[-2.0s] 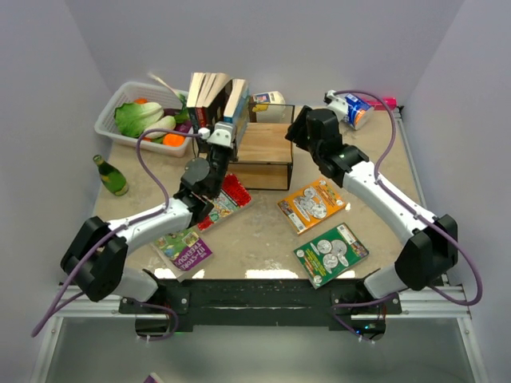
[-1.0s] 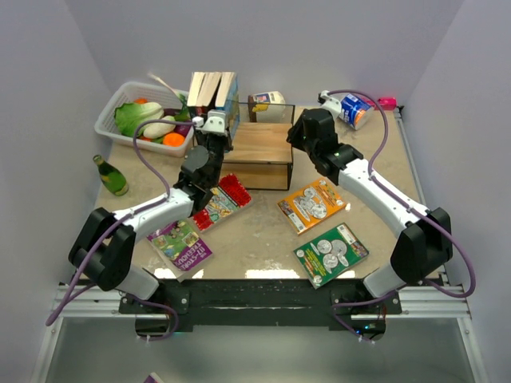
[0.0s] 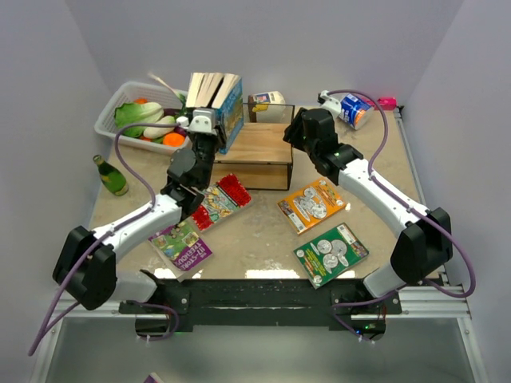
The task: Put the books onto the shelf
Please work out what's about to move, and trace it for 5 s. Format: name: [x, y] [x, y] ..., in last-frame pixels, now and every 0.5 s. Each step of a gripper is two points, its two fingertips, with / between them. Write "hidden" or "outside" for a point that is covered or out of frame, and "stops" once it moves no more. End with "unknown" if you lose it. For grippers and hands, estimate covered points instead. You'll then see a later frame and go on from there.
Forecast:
robot's left gripper: [210, 111]/[221, 112] [213, 120]/[219, 121] [261, 129]/[261, 129] [263, 113]/[263, 113] [251, 119]/[251, 119] [238, 119]/[238, 119] [232, 120]/[232, 120] [230, 122]/[230, 122] [231, 122]/[231, 122] [239, 124]/[239, 124] [242, 122]/[242, 122]
robot's right gripper: [287, 130]/[299, 134] [287, 129]/[299, 134] [289, 131]/[295, 134] [290, 132]/[291, 133] [290, 133]/[291, 133] [291, 133]/[291, 133] [290, 133]/[291, 133] [290, 133]/[291, 133] [284, 128]/[300, 134] [288, 123]/[306, 131] [290, 124]/[309, 132]

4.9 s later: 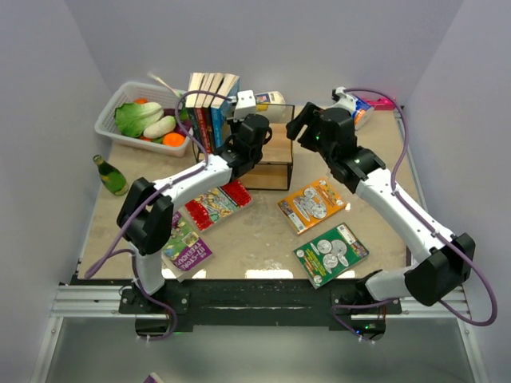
green book with coins: [331, 255] [331, 255] [331, 255] [331, 255] [331, 255] [330, 255] [328, 256] [327, 257] [326, 259] [322, 263] [299, 273]
robot's left gripper: [241, 123]/[241, 123] [248, 129]/[248, 129] [265, 197]/[266, 197] [273, 252]/[274, 253] [284, 256]/[286, 258] [264, 234]/[265, 235] [257, 238]/[259, 239] [256, 242]/[259, 243] [253, 241]/[256, 242] [253, 239]/[256, 240] [251, 248]/[259, 251]
robot's right gripper: [289, 125]/[308, 132] [297, 123]/[316, 131] [314, 168]/[333, 176] [312, 212]/[330, 222] [321, 220]/[334, 230] [350, 199]/[350, 199] [348, 227]/[348, 227] [312, 234]/[312, 234] [350, 209]/[350, 209] [346, 234]/[346, 234] [296, 240]/[296, 240]

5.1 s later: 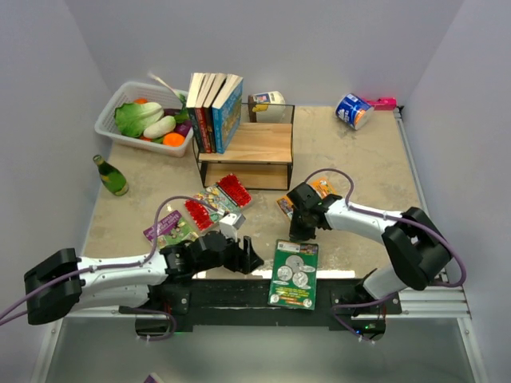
green book with coins: [294, 274] [291, 274] [295, 274] [298, 274] [299, 271] [292, 258] [286, 244] [273, 204] [265, 141] [252, 104] [262, 112]
robot's left gripper: [248, 254]/[262, 261] [258, 281]/[273, 287] [272, 285]/[282, 286] [278, 284]/[281, 283] [281, 280]/[283, 280] [273, 263]/[275, 265] [265, 258]/[268, 260] [257, 224]/[260, 226] [246, 159]/[251, 162] [235, 135]/[242, 136] [247, 140]/[253, 141]
robot's right gripper: [291, 240]/[291, 240] [285, 238]/[285, 238] [284, 238]/[284, 238] [282, 237]/[282, 237] [293, 233]/[294, 233] [311, 200]/[320, 201] [325, 183]/[343, 187] [313, 186]/[330, 189] [310, 157]/[327, 163] [304, 144]/[322, 152] [300, 140]/[319, 149]

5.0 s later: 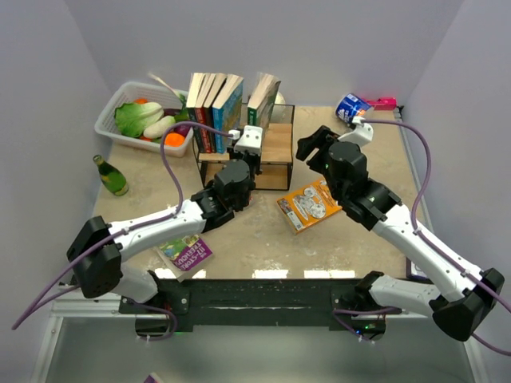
green book with coins: [263, 113] [254, 113] [249, 113] stops
robot's left gripper: [247, 140]/[253, 141] [244, 139]/[250, 139] [241, 137]/[246, 137] [239, 137]/[247, 137] [232, 136]/[246, 136] [230, 149]/[244, 148] [242, 154]/[242, 154] [272, 126]/[272, 126] [280, 117]/[280, 117] [271, 117]/[271, 117] [264, 118]/[264, 118]
robot's right gripper: [300, 140]/[319, 149] [303, 138]/[321, 147] [301, 142]/[319, 151] [300, 143]/[318, 151] [300, 143]/[318, 151] [300, 143]/[318, 151] [300, 139]/[315, 146] [301, 131]/[309, 135] [297, 128]/[305, 132] [291, 130]/[297, 133] [293, 129]/[295, 131]

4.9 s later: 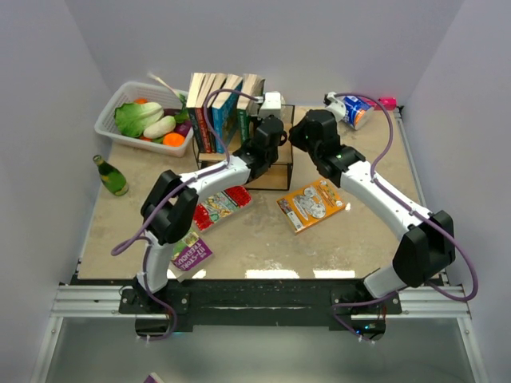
blue book: [227, 113] [225, 113] [222, 113] [220, 113] [218, 113] stops
green book with coins: [250, 114] [244, 113] [237, 113] [232, 113] [229, 113] [227, 113] [228, 113] [232, 113] [228, 113] stops
robot's left gripper: [265, 118]/[265, 118] [254, 119]/[254, 119] [243, 119]/[243, 119] [236, 120]/[236, 120] [232, 122]/[233, 121] [232, 122]/[232, 122] [234, 129]/[234, 129] [235, 127]/[235, 127] [234, 108]/[235, 108] [231, 104]/[232, 104] [229, 103]/[231, 103]

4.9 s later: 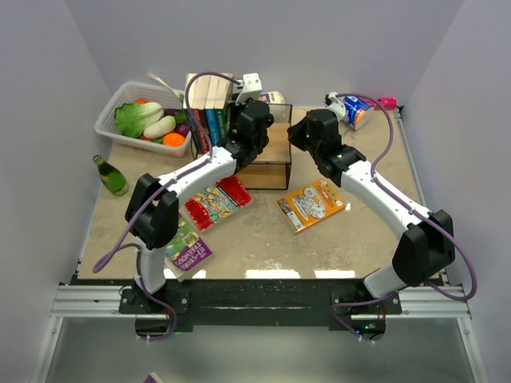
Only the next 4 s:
robot's left gripper: [229, 103]/[231, 103] [228, 100]/[230, 100] [228, 99]/[230, 98] [228, 98]/[231, 98] [230, 102]/[233, 101] [241, 112]/[245, 111] [237, 130]/[253, 130] [171, 192]/[203, 185] [169, 210]/[197, 198]
robot's right gripper: [291, 129]/[291, 129] [291, 129]/[291, 130] [287, 128]/[298, 134] [289, 120]/[304, 130] [291, 118]/[308, 129] [297, 116]/[314, 127] [304, 127]/[322, 136] [310, 152]/[329, 159] [308, 165]/[326, 169]

